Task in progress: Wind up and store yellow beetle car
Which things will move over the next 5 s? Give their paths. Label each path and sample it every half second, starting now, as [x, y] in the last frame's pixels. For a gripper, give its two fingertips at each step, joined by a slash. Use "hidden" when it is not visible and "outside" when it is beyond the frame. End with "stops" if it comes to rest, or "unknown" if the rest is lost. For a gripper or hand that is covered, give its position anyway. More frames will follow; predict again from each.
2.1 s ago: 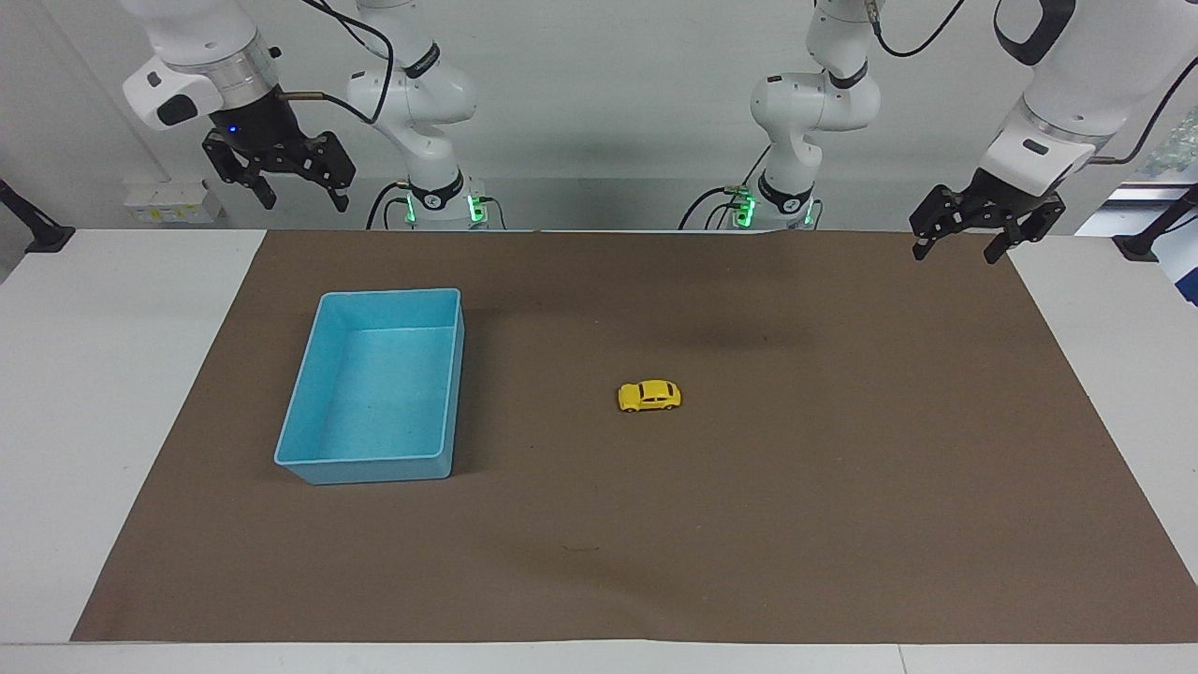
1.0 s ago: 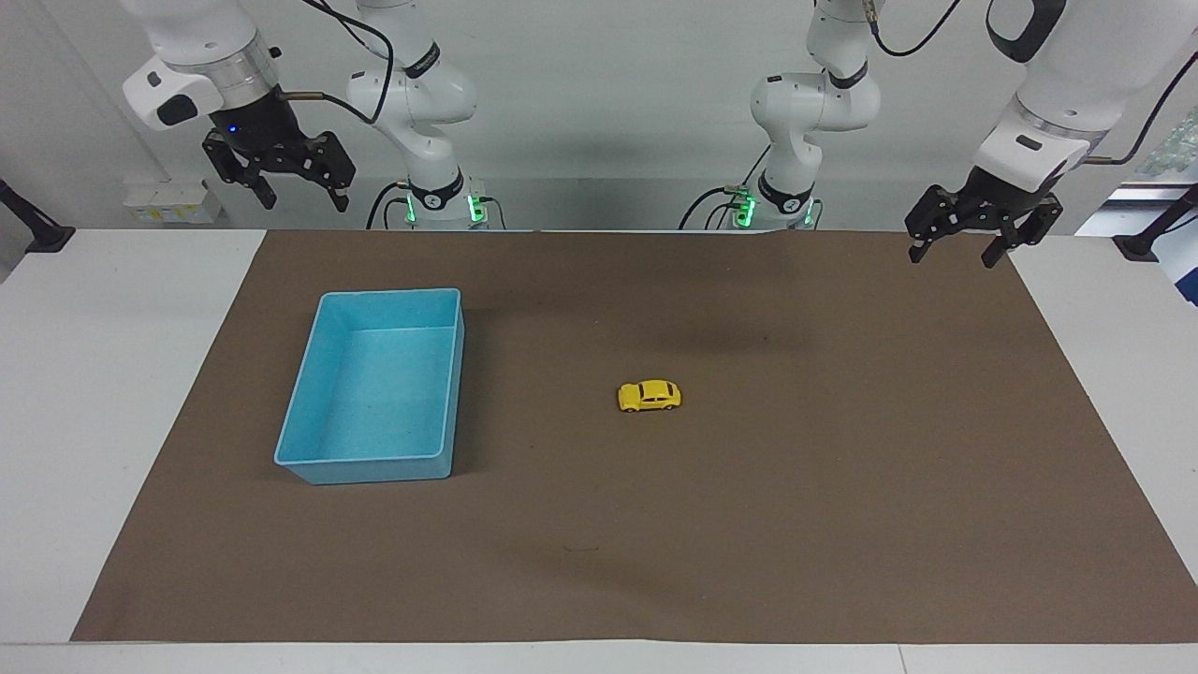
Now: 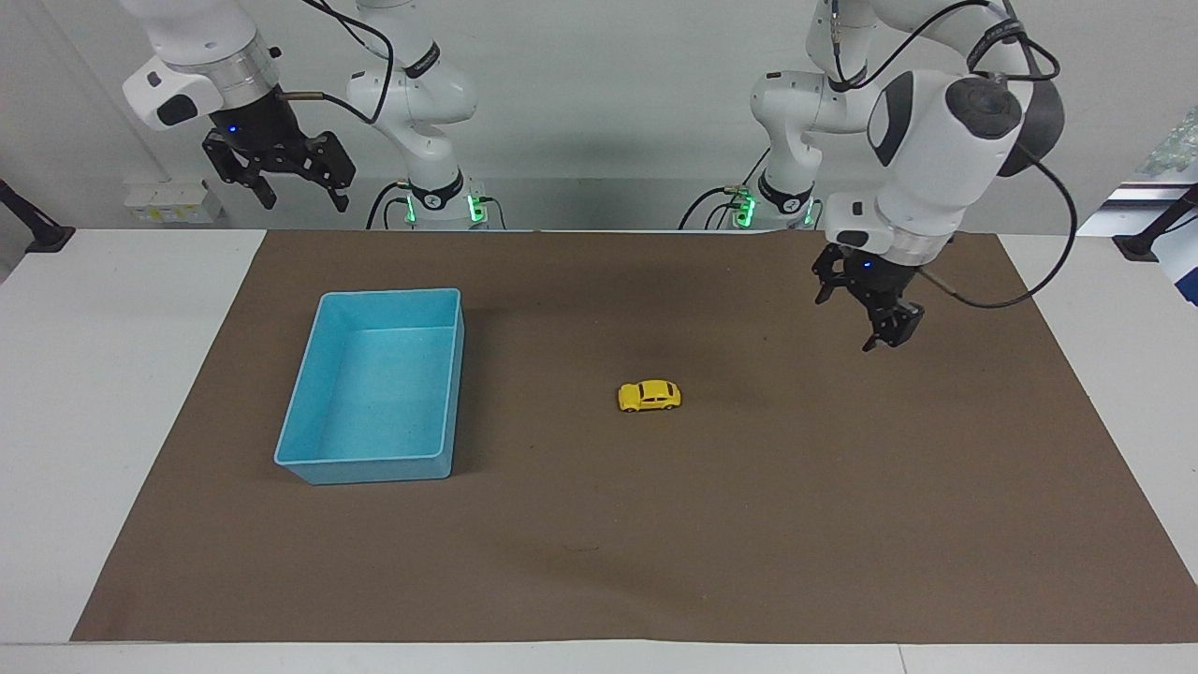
yellow beetle toy car: [650, 395] [650, 395] [650, 395] [650, 395] [650, 395] [650, 394] [650, 392] [673, 391] [702, 391] [720, 390] [690, 394]
robot's left gripper: [828, 303]/[873, 345] [750, 330]/[777, 374] [699, 330]/[720, 373] [666, 339]/[687, 380] [649, 359]/[668, 399] [638, 374]/[653, 405] [643, 383]/[653, 402] [669, 384]/[679, 404] [698, 384]/[707, 403] [729, 383]/[737, 403] [732, 354]/[751, 396]

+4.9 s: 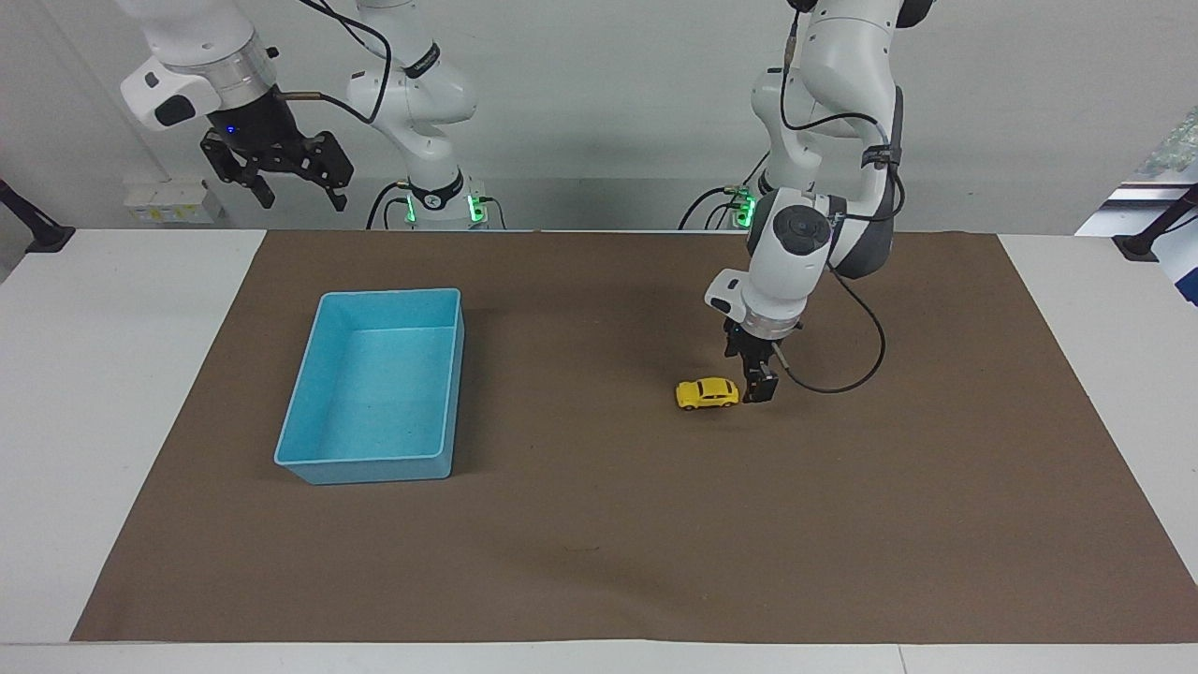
yellow beetle toy car: [708, 393] [580, 404] [494, 412] stops
robot's left gripper: [731, 359]/[748, 400] [759, 346]/[800, 384] [803, 340]/[865, 356] [891, 302]/[958, 306] [922, 272]/[986, 275] [932, 244]/[998, 247] stops
robot's right gripper: [272, 202]/[339, 206] [271, 202]/[338, 206] [274, 203]/[342, 205] [281, 207]/[351, 200] [299, 212]/[368, 194] [317, 216]/[378, 182] [339, 224]/[388, 183] [379, 242]/[412, 197] [415, 278]/[437, 231] [443, 317]/[460, 269] [460, 337]/[475, 290]

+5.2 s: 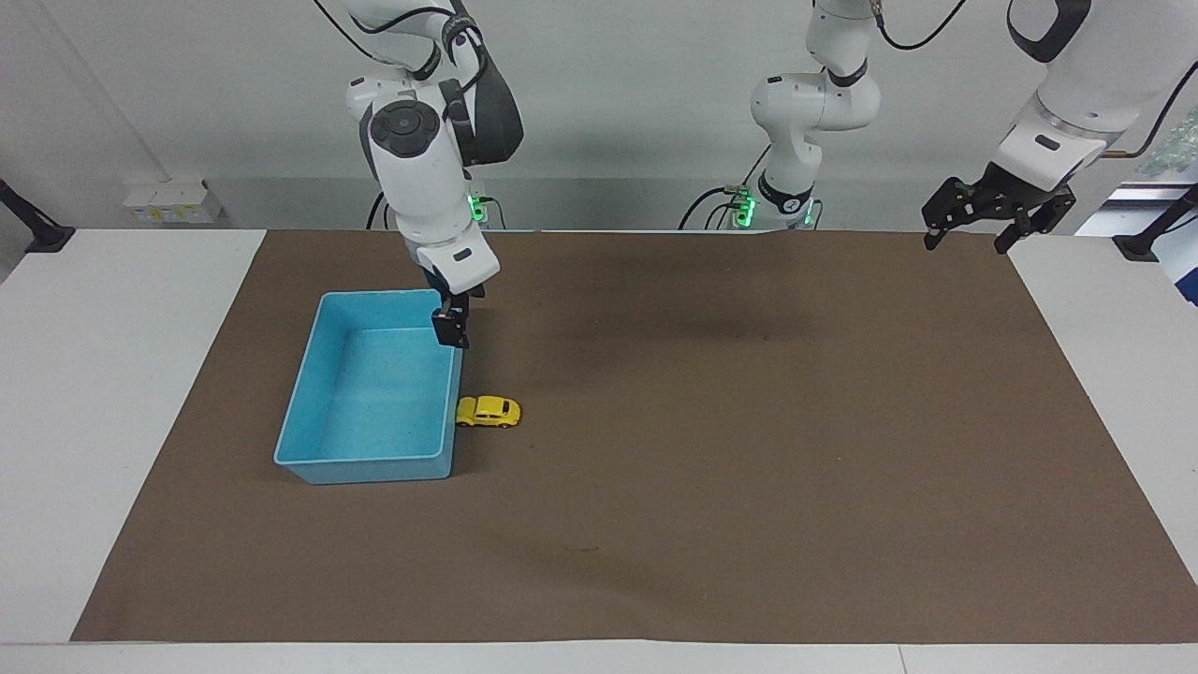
yellow beetle toy car: [489, 412] [489, 412] [489, 412] [489, 412] [489, 412] [489, 410] [494, 408] [502, 404] [501, 389] [480, 365] [439, 360]
robot's right gripper: [462, 344]/[476, 297] [468, 364]/[482, 318] [474, 381]/[487, 336] [475, 400]/[488, 356] [481, 415]/[493, 372] [488, 417]/[494, 391] [488, 415]/[493, 396] [507, 411]/[511, 391] [501, 395]/[506, 375] [481, 365]/[487, 345] [436, 369]/[442, 348]

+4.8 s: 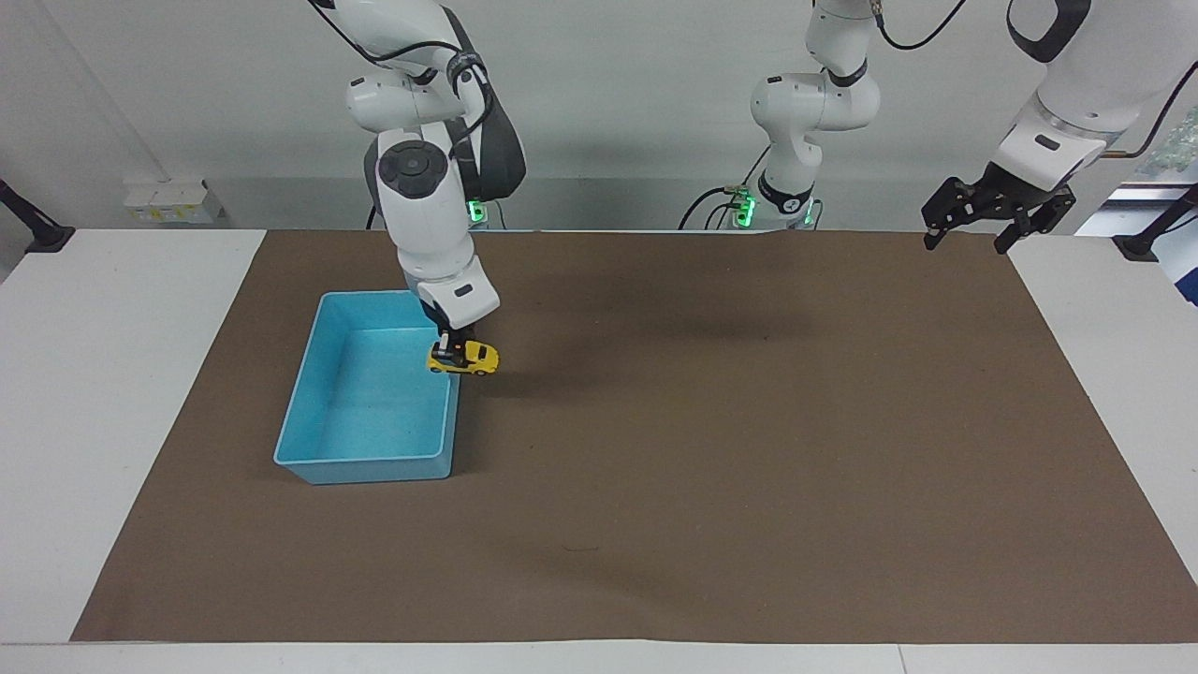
yellow beetle toy car: [462, 358] [408, 363] [392, 365] [388, 370] [392, 377] [399, 386] stops
robot's right gripper: [460, 365]/[467, 343] [406, 371]/[412, 349] [393, 372]/[399, 351] [386, 377]/[391, 357] [392, 383]/[397, 364] [389, 389]/[399, 356] [379, 386]/[398, 342] [360, 358]/[392, 314] [332, 300]/[382, 265] [317, 274]/[380, 252] [310, 267]/[375, 252]

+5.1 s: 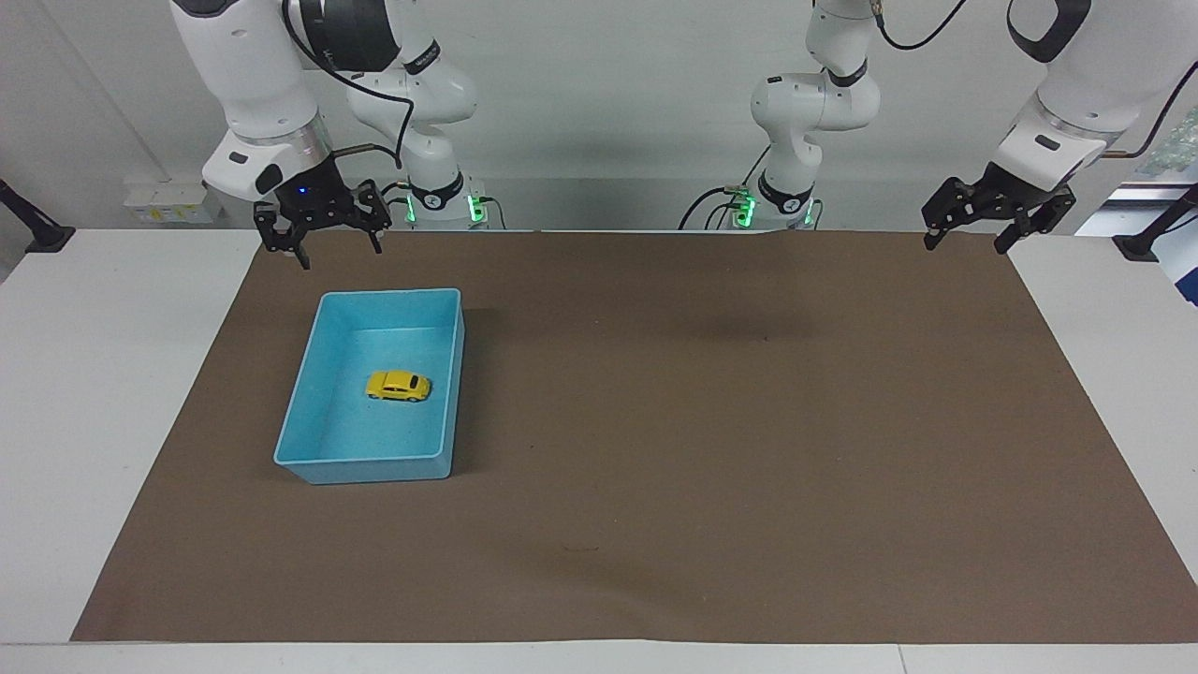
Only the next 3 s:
robot's right gripper: [309, 263]/[375, 249] [301, 242]/[369, 232] [303, 240]/[370, 230] [301, 238]/[366, 229] [299, 236]/[365, 227] [290, 222]/[357, 215] [282, 217]/[349, 211]

